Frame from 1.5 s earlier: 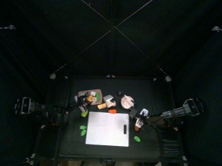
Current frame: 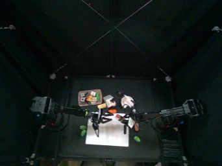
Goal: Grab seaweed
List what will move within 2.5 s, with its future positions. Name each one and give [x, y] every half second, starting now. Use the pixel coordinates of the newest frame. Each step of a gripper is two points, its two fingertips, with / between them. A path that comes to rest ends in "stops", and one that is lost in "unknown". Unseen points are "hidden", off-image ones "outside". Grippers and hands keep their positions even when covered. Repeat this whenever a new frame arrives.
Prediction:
left gripper: [113, 115]/[112, 120] [116, 115]/[114, 120] [116, 115]/[115, 119] [116, 117]/[115, 121] stops
right gripper: [116, 119]/[119, 115] [116, 118]/[119, 115] [116, 119]/[118, 115] [114, 118]/[116, 115] [113, 118]/[115, 115] [113, 118]/[114, 116]

